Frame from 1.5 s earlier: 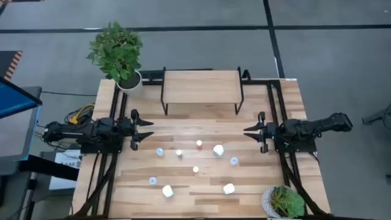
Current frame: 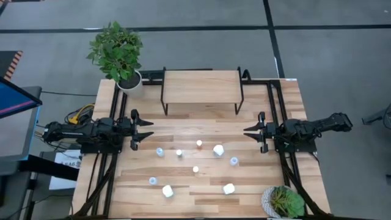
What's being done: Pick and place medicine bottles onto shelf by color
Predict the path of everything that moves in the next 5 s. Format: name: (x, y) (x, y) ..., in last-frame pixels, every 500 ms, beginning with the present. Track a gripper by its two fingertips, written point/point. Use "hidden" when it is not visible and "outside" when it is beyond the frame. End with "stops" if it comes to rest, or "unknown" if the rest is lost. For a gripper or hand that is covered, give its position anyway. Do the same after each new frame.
robot's left gripper: (154, 124)/(154, 132) (154, 124)/(154, 132) (154, 124)/(154, 132) (154, 124)/(154, 132) (154, 125)/(154, 133) (152, 118)/(152, 126) stops
robot's right gripper: (243, 134)/(243, 130) (243, 134)/(243, 130) (243, 134)/(243, 130) (243, 133)/(243, 129) (244, 130)/(244, 126) (255, 127)/(254, 119) (254, 142)/(248, 129) (240, 153)/(238, 142) (235, 159)/(234, 149) (235, 167)/(234, 157) (234, 166)/(233, 156)

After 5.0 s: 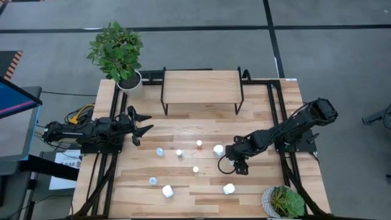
robot's right gripper: (234, 166)/(233, 156) (233, 165)/(233, 157) (235, 159)/(235, 154) (222, 114)/(222, 108) (225, 74)/(227, 69) (222, 76)/(223, 72) (220, 78)/(222, 74) (221, 78)/(223, 73) (219, 77)/(222, 70) (222, 84)/(224, 76) (237, 116)/(237, 106)

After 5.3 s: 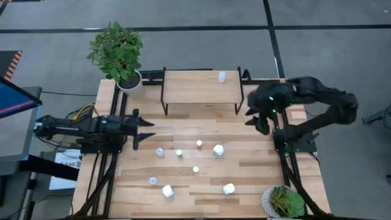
light blue medicine bottle: (159, 152) (159, 152) (159, 152) (159, 152) (163, 147) (171, 135) (187, 114) (210, 95) (219, 88) stops
robot's left gripper: (155, 127)/(156, 135) (156, 145)/(154, 152) (161, 146)/(160, 154) (164, 147)/(163, 155) (164, 150)/(164, 155) (169, 145)/(169, 149) (189, 104)/(190, 109) (214, 91)/(214, 95) (222, 85)/(222, 89) stops
robot's right gripper: (244, 126)/(245, 116) (243, 136)/(243, 126) stops

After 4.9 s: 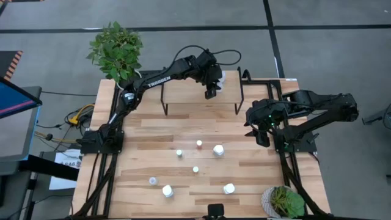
robot's left gripper: (220, 84)/(220, 88) (220, 81)/(221, 88) (220, 77)/(221, 84) (210, 82)/(211, 88) (214, 82)/(215, 86) (217, 82)/(218, 86) (214, 81)/(215, 85) (215, 82)/(216, 86) (207, 89)/(208, 93) (191, 106)/(190, 111) (176, 110)/(176, 115)
robot's right gripper: (245, 136)/(244, 126) (245, 136)/(244, 126) (245, 136)/(244, 126) (245, 136)/(245, 126) (245, 136)/(245, 126) (245, 136)/(245, 126) (245, 136)/(245, 126) (245, 136)/(245, 126) (247, 136)/(247, 126) (252, 140)/(251, 130) (257, 139)/(257, 128)

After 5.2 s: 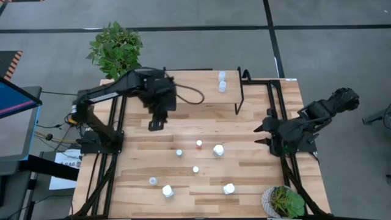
robot's left gripper: (166, 120)/(166, 124) (155, 137)/(156, 141) (147, 162)/(148, 167) (151, 166)/(152, 178) (151, 178)/(150, 189) (154, 175)/(154, 185) stops
robot's right gripper: (254, 142)/(253, 132) (253, 147)/(252, 137) stops

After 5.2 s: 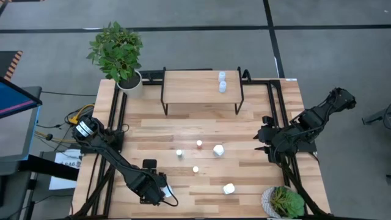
robot's left gripper: (153, 178)/(153, 185) (152, 172)/(153, 177) (179, 135)/(180, 140) (196, 98)/(198, 102) (207, 92)/(209, 96) (198, 92)/(201, 96) (192, 92)/(194, 96) (191, 90)/(195, 95) (192, 86)/(197, 93) (181, 84)/(184, 89) (183, 93)/(184, 93)

